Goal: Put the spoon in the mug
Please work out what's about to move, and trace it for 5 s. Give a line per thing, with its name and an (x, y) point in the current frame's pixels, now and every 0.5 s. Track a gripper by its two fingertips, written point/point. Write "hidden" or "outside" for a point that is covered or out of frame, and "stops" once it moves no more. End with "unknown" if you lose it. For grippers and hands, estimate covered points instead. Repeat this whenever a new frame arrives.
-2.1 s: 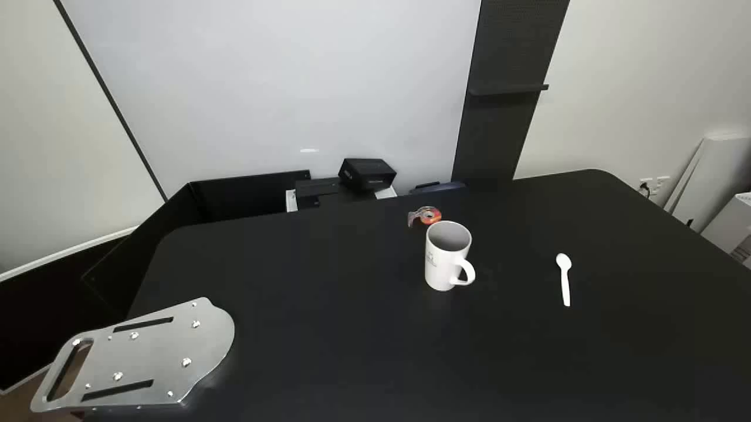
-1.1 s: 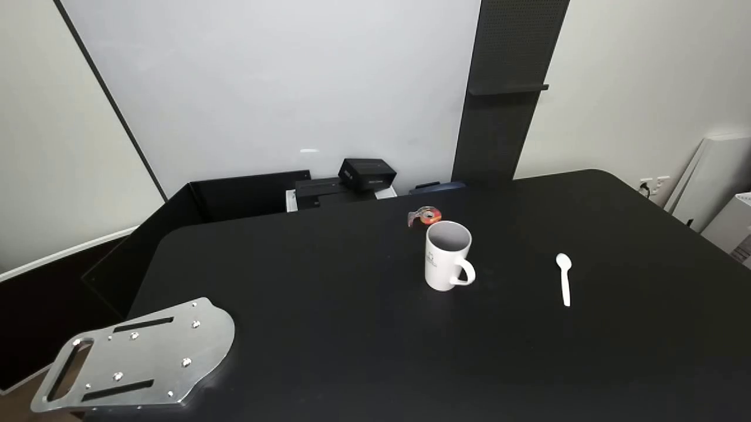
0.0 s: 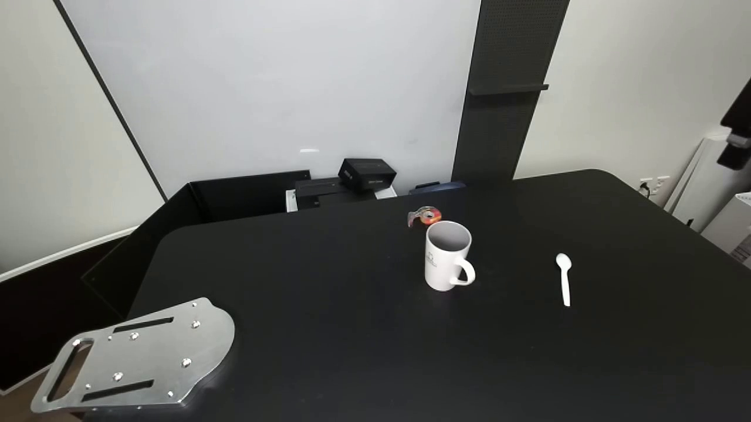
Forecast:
gripper: outside/(732, 163) (734, 152)/(666, 150) (684, 169)/(620, 159) (643, 197)/(585, 187) (638, 199)/(581, 190) (638, 201)/(581, 192) (627, 220)/(574, 210) (614, 233)/(565, 223) (605, 249)/(558, 237) (595, 261)/(550, 249) (585, 271)/(541, 259)

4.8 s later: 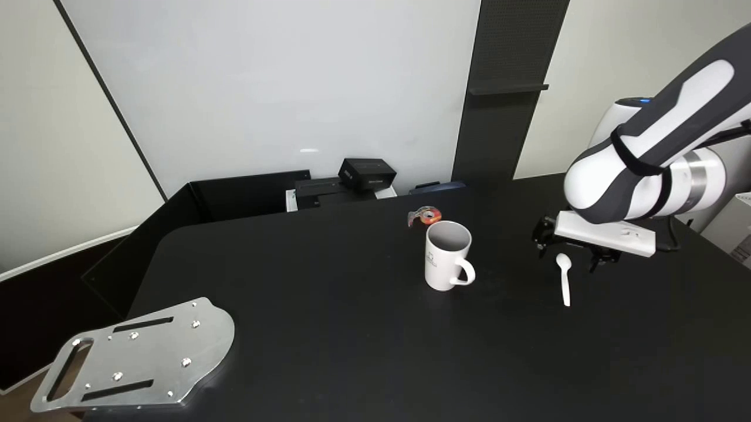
white plastic spoon: (564, 277) (564, 277) (564, 277) (561, 267) (558, 252) (555, 237) (544, 208) (523, 193) (500, 192) (473, 192) (460, 186)
gripper: (588, 267)/(544, 255) (583, 274)/(539, 263) (574, 275)/(542, 266) (564, 270)/(553, 267) (564, 265)/(556, 263) (558, 234)/(550, 232) (547, 200)/(539, 199) (525, 184)/(518, 183) (504, 180)/(497, 178) (477, 186)/(470, 183) (460, 168)/(452, 165)

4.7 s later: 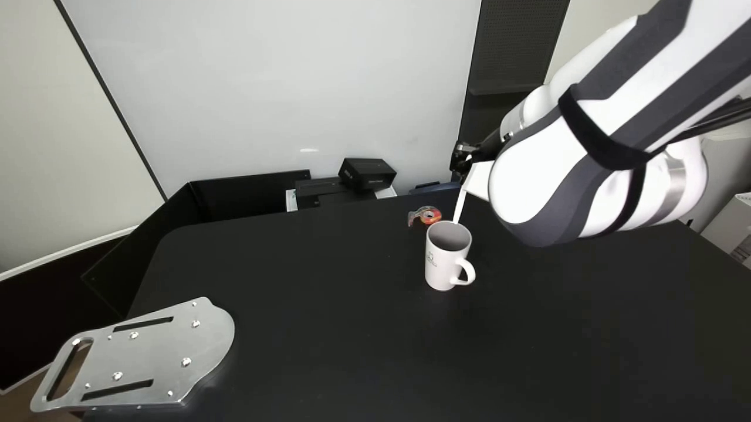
white plastic spoon: (464, 192) (458, 183) (453, 175) (454, 185) (454, 195) (457, 205) (459, 213) (456, 225) (449, 246) stops
gripper: (469, 183)/(462, 180) (458, 159)/(451, 155) (455, 162)/(448, 160) (455, 180)/(447, 179) (458, 192)/(450, 190) (462, 202)/(454, 200) (466, 211)/(458, 210) (464, 216)/(456, 215) (485, 236)/(464, 232) (510, 226)/(466, 217) (536, 196)/(488, 184)

